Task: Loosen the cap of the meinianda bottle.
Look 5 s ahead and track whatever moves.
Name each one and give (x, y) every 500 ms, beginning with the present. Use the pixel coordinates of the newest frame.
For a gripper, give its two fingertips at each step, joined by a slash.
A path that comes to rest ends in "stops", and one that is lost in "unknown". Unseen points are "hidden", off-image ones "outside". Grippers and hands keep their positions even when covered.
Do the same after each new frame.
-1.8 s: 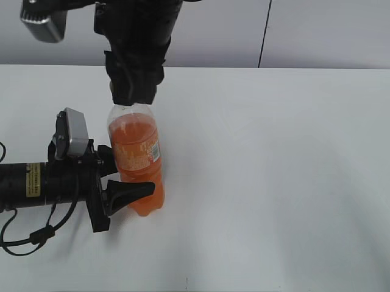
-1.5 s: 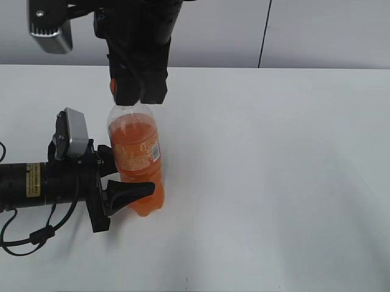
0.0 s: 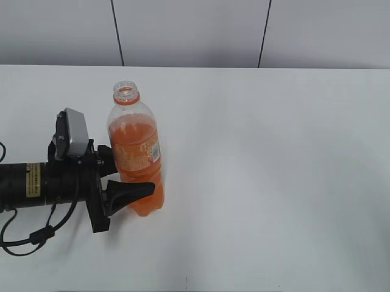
orange bottle cap: hidden hidden hidden hidden (338, 150) (313, 160) (299, 168) (296, 170) stops
robot's left gripper: (146, 170)/(152, 188) (146, 170)/(152, 188) (146, 170)/(152, 188) (146, 170)/(152, 188) (146, 170)/(152, 188) (146, 170)/(152, 188) (146, 170)/(152, 188) (146, 170)/(152, 188) (143, 176)/(150, 201) (115, 167)/(122, 193) (70, 130)/(85, 154)
robot's right gripper: outside outside (375, 5)/outside (346, 119)/(365, 119) (322, 153)/(339, 154) (301, 159)/(316, 159) (293, 169)/(307, 168) (287, 169)/(313, 166) (288, 163)/(315, 160) (291, 146)/(318, 143) (299, 122)/(328, 118)

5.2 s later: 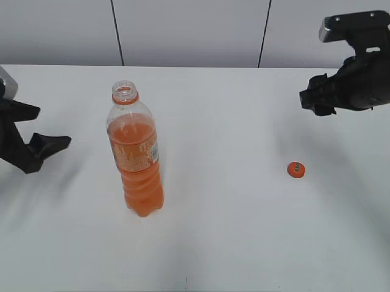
robot's left gripper: (46, 114)/(67, 135) outside outside outside outside outside stops
robot's right gripper: (305, 105)/(334, 98) (338, 61)/(371, 50) (387, 23)/outside outside outside outside outside outside outside outside outside

